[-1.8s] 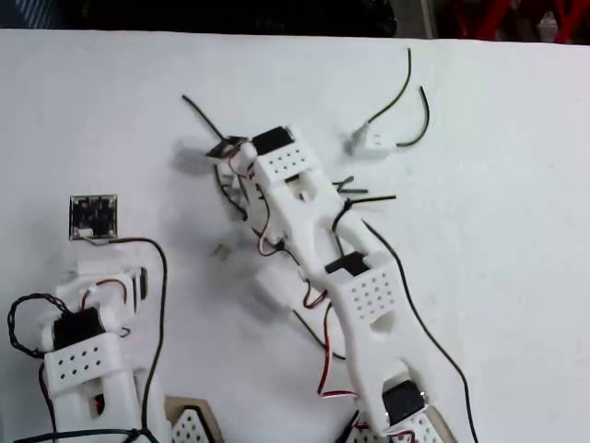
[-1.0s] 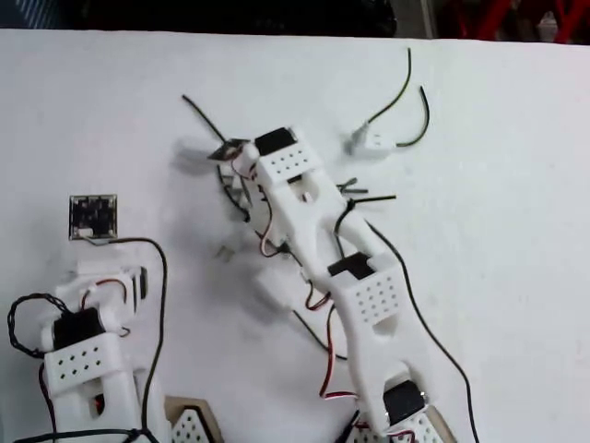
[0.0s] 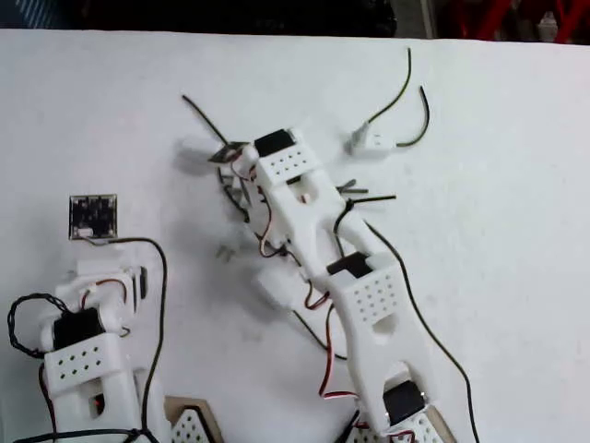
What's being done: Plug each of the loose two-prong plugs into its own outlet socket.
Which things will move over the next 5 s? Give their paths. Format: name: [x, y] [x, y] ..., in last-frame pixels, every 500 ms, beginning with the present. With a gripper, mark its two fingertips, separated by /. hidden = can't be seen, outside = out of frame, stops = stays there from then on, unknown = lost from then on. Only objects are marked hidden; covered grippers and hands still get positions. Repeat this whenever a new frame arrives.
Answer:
white two-prong plug with black wire: [299, 261] [302, 253] [315, 242] [314, 269] [305, 273] [308, 277] [310, 279] [311, 280] [312, 277] [312, 270] [312, 264]
right gripper: [286, 259]/[299, 248] [291, 252]/[303, 242] [304, 239]/[317, 230] [305, 266]/[318, 258] [297, 269]/[310, 262] [300, 274]/[314, 267] [302, 276]/[316, 269] [303, 277]/[317, 271] [304, 274]/[318, 267] [303, 266]/[317, 260] [302, 259]/[316, 252]

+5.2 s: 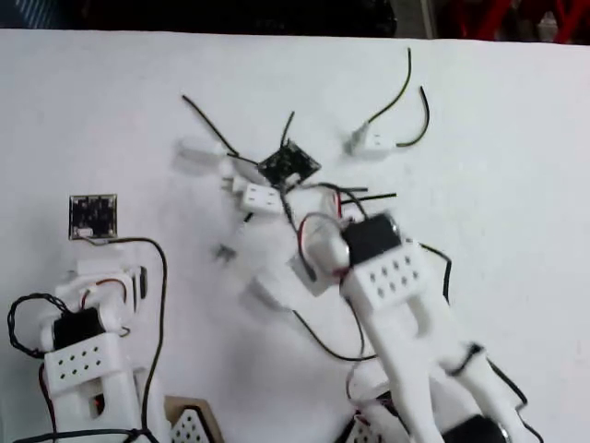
white two-prong plug with black wire: [312, 261] [278, 293] [258, 317] [249, 327] [247, 321] [247, 316] [247, 316] [247, 316] [281, 288] [310, 275] [320, 281]
left gripper: [103, 253]/[116, 252] [107, 241]/[128, 238] [110, 236]/[140, 231] [90, 243]/[121, 234] stops
right gripper: [301, 257]/[315, 249] [272, 280]/[286, 269] [256, 301]/[270, 289] [241, 323]/[256, 313] [237, 317]/[253, 307] [237, 313]/[253, 303] [237, 313]/[253, 303] [238, 314]/[254, 304] [271, 286]/[288, 277] [301, 270]/[317, 263] [311, 273]/[327, 269]

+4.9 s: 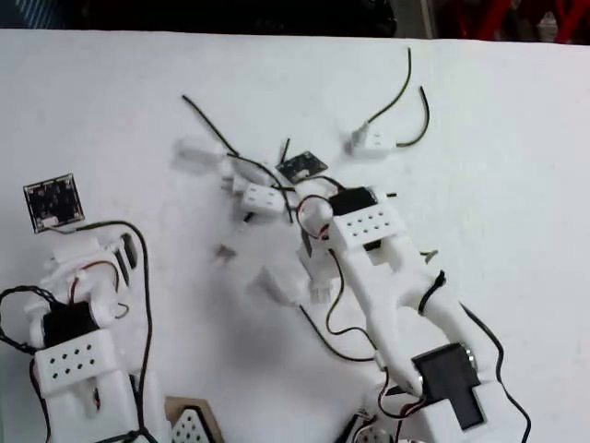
white two-prong plug with black wire: [320, 281] [320, 281] [306, 286] [312, 283] [317, 281] [309, 271] [300, 262] [308, 254] [326, 246] [344, 238] [391, 214]
left gripper: [89, 244]/[121, 234] [89, 244]/[121, 234] [89, 244]/[121, 234] [89, 244]/[121, 234] [89, 244]/[121, 234] [105, 239]/[140, 233] [121, 235]/[159, 232] [143, 234]/[189, 237] [169, 235]/[226, 245] [196, 236]/[263, 254] [226, 255]/[285, 272]
right gripper: [311, 273]/[327, 269] [311, 273]/[327, 269] [297, 283]/[313, 276] [302, 282]/[319, 275] [308, 281]/[324, 275] [298, 276]/[316, 267] [289, 271]/[308, 259] [295, 259]/[314, 248] [312, 243]/[331, 235] [329, 227]/[348, 222] [380, 200]/[400, 204]

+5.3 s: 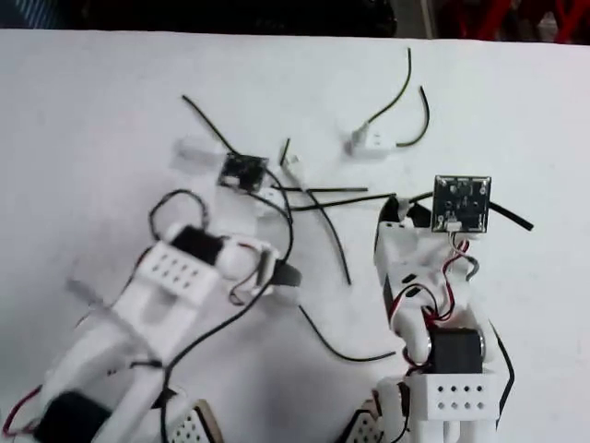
white two-prong plug with black wire: [402, 210] [402, 210] [402, 210] [402, 210] [419, 208] [422, 208] stops
white outlet socket with black wire: [284, 284] [284, 284] [271, 290] [271, 290] [271, 290] [271, 290] [276, 303] [282, 300] [287, 292] [289, 282] [276, 265]
left gripper: [247, 268]/[300, 280] [260, 277]/[303, 288] [258, 279]/[286, 287] [257, 269]/[279, 288] [264, 277]/[272, 328] [265, 279]/[267, 324] [269, 296]/[268, 349] [274, 292]/[273, 341] [279, 281]/[278, 322] [280, 271]/[283, 304] [266, 257]/[281, 287]
right gripper: [392, 197]/[411, 203] [392, 197]/[411, 203] [392, 197]/[411, 203] [392, 197]/[411, 203] [409, 194]/[429, 201] [412, 194]/[432, 200] stops

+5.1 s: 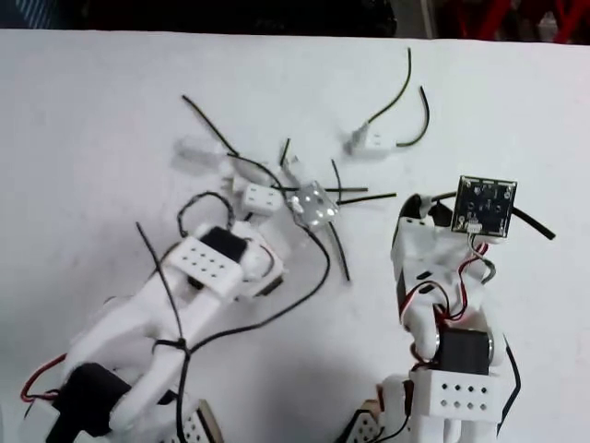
white two-prong plug with black wire: [425, 207] [425, 207] [410, 211] [373, 222] [311, 244] [265, 269] [247, 275] [247, 272] [250, 268] [249, 275] [252, 280]
white outlet socket with black wire: [273, 262] [269, 274] [264, 280] [257, 276] [253, 273] [261, 267] [263, 265] [262, 266] [265, 264] [261, 270] [264, 274]
left gripper: [263, 255]/[280, 283] [256, 259]/[280, 289] [237, 258]/[268, 282] [198, 248]/[239, 254] [147, 247]/[194, 248] [133, 259]/[179, 265] [124, 264]/[171, 271] stops
right gripper: [416, 194]/[435, 200] [416, 194]/[435, 200] [400, 198]/[420, 204] [361, 209]/[382, 212] [299, 236]/[319, 232] [251, 269]/[271, 261] [232, 275]/[252, 268] [232, 271]/[252, 264] [237, 267]/[256, 260] [236, 276]/[255, 268] [239, 282]/[258, 273]

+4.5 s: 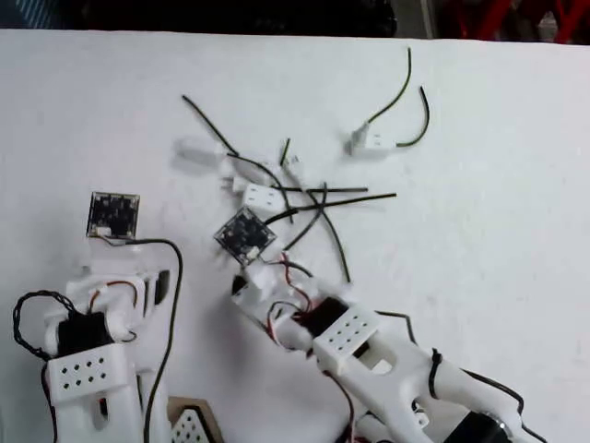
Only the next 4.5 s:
white two-prong plug with black wire: [249, 275] [252, 280] [258, 262] [296, 210] [357, 153] [372, 169] [371, 182] stops
white outlet socket with black wire: [261, 270] [264, 274] [273, 257] [315, 214] [375, 172] [388, 183] [387, 191] stops
white two-prong plug with black wire: [296, 172] [296, 172] [296, 172] [296, 172] [296, 172] [296, 172] [296, 172] [296, 172] [300, 175] [311, 185]
right gripper: [236, 276]/[255, 268] [239, 282]/[258, 273] [245, 262]/[265, 254] [283, 208]/[304, 202] [344, 152]/[366, 148] [359, 169]/[383, 165] [342, 176]/[379, 169] [301, 192]/[339, 179] [297, 196]/[330, 186] [304, 193]/[327, 186]

